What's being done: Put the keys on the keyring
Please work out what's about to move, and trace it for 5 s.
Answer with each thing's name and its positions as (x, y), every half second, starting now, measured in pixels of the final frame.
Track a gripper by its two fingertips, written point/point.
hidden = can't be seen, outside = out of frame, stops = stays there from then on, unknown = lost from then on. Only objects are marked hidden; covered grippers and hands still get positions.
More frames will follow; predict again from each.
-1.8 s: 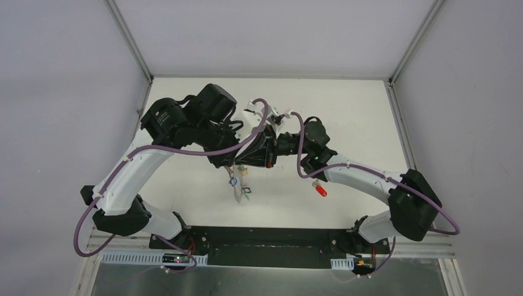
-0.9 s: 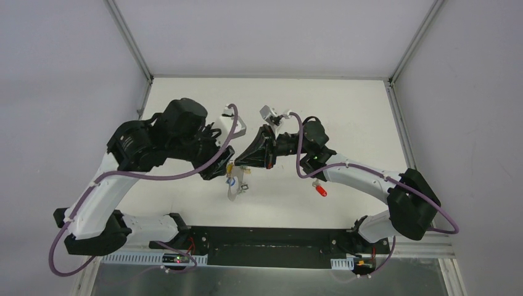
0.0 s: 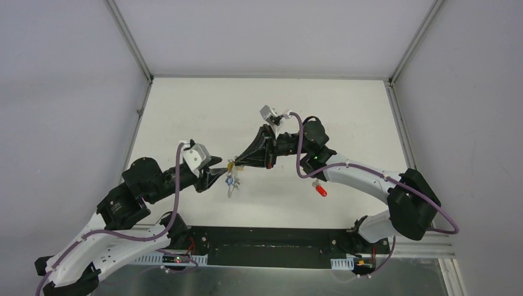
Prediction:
large metal keyring with tagged keys: (232, 179) (238, 184) (237, 185) (239, 184) (246, 179) (256, 178) (256, 179) (247, 188) (243, 195) stops
robot's left gripper: (223, 158)/(228, 167) (229, 161)/(231, 165) (233, 166)/(233, 167) (234, 170)/(234, 171) (227, 165)/(234, 180) (217, 156)/(234, 180) (233, 155)/(252, 169) (240, 170)/(258, 170) (233, 180)/(252, 175) (232, 182)/(255, 179) (232, 184)/(253, 181)
robot's right gripper: (234, 161)/(234, 161) (235, 161)/(235, 161) (235, 162)/(235, 161) (235, 163)/(235, 163) (236, 162)/(236, 162) (255, 160)/(255, 160) (250, 163)/(250, 163) (251, 152)/(251, 151) (276, 128)/(288, 121) (304, 138)/(322, 135) (309, 155)/(326, 162)

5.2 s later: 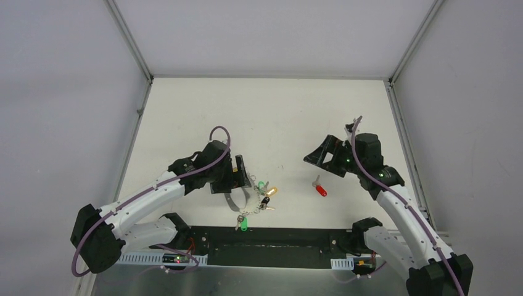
large metal keyring with tagged keys: (243, 195) (243, 195) (243, 195) (244, 190) (249, 177) (249, 177) (249, 176) (249, 175) (247, 177) (249, 173) (250, 173)
robot's left gripper: (233, 189)/(251, 184) (233, 193)/(251, 186) (237, 195)/(253, 186) (245, 177)/(261, 170) (246, 165)/(263, 159) (232, 185)/(247, 178) (232, 189)/(247, 182) (231, 191)/(245, 184) (226, 191)/(242, 185) (223, 188)/(239, 183) (221, 184)/(236, 181)
robot's right gripper: (305, 158)/(321, 165) (266, 144)/(282, 150) (268, 155)/(283, 163) (272, 151)/(286, 159) (273, 157)/(286, 162) (266, 166)/(272, 168) (264, 167)/(266, 168) (264, 167)/(264, 167) (260, 169)/(260, 169) (258, 158)/(258, 158) (259, 157)/(259, 157)

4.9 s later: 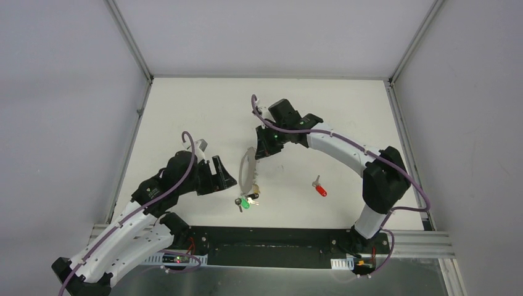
large metal keyring with tagged keys: (248, 173) (258, 173) (258, 173) (258, 173) (258, 173) (257, 173) (257, 173) (257, 173) (258, 173) (266, 173) (268, 173)
robot's left gripper: (221, 184)/(236, 181) (221, 188)/(237, 184) (226, 199)/(242, 192) (233, 196)/(247, 188) (233, 197)/(246, 189) (233, 198)/(246, 189) (233, 197)/(246, 189) (233, 198)/(246, 190) (232, 194)/(245, 188) (230, 171)/(245, 171) (241, 154)/(251, 166)
robot's right gripper: (257, 157)/(257, 157) (268, 162)/(276, 163) (272, 166)/(281, 167) (269, 184)/(275, 184) (271, 188)/(272, 188) (270, 187)/(276, 186) (271, 185)/(273, 184) (269, 186)/(274, 185) (273, 183)/(273, 183) (274, 169)/(274, 169) (277, 167)/(277, 167)

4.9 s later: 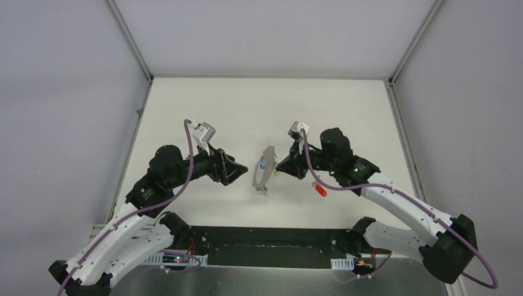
large metal keyring with tagged keys: (265, 169) (276, 185) (271, 181) (271, 185) (271, 189) (272, 190) (273, 191) (273, 191) (272, 193) (265, 184) (265, 182)
robot's left gripper: (235, 157)/(248, 166) (256, 156)/(262, 168) (267, 167)/(270, 183) (261, 167)/(264, 179) (265, 166)/(267, 176) (270, 169)/(271, 180) (271, 174)/(272, 178) (272, 176)/(272, 177) (269, 178)/(270, 179) (262, 170)/(262, 170) (263, 168)/(263, 168)
robot's right gripper: (276, 167)/(276, 167) (274, 170)/(274, 170) (271, 171)/(271, 171) (271, 176)/(271, 176) (272, 177)/(272, 177) (272, 178)/(272, 178) (272, 178)/(272, 178) (271, 178)/(271, 178) (272, 182)/(271, 163) (275, 182)/(275, 163) (275, 188)/(275, 176)

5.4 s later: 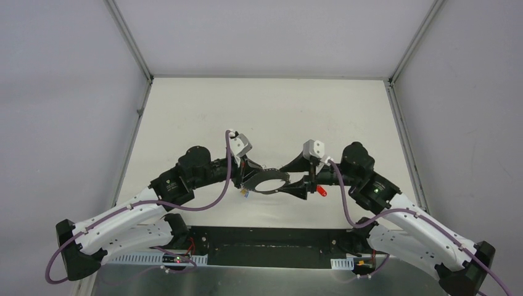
robot's left gripper: (263, 167)/(263, 167) (264, 167)/(264, 167) (262, 163)/(262, 163) (263, 168)/(263, 168) (263, 171)/(263, 171) (262, 167)/(262, 168) (258, 162)/(258, 163) (257, 161)/(257, 161) (252, 165)/(252, 165) (256, 168)/(256, 169) (261, 165)/(262, 165)
robot's right gripper: (278, 188)/(279, 171) (274, 185)/(274, 183) (274, 194)/(274, 191) (275, 189)/(279, 167) (274, 177)/(274, 177) (274, 179)/(274, 179) (272, 195)/(272, 187) (274, 208)/(273, 190) (273, 190)/(277, 173) (267, 177)/(267, 177) (259, 186)/(259, 186)

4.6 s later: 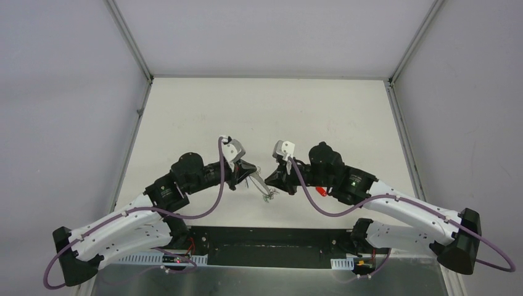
robot's left gripper: (257, 166)/(257, 166) (263, 165)/(263, 165) (257, 165)/(257, 166) (252, 165)/(252, 165) (251, 160)/(251, 160) (249, 158)/(250, 158) (250, 160)/(250, 160) stops
robot's right gripper: (264, 182)/(264, 182) (256, 189)/(256, 189) (261, 188)/(264, 174) (274, 163)/(284, 148) (295, 151)/(308, 149) (319, 168)/(331, 172) (325, 175)/(332, 180) (320, 182)/(323, 185) (318, 181)/(319, 182) (316, 181)/(321, 185) (316, 184)/(319, 187)

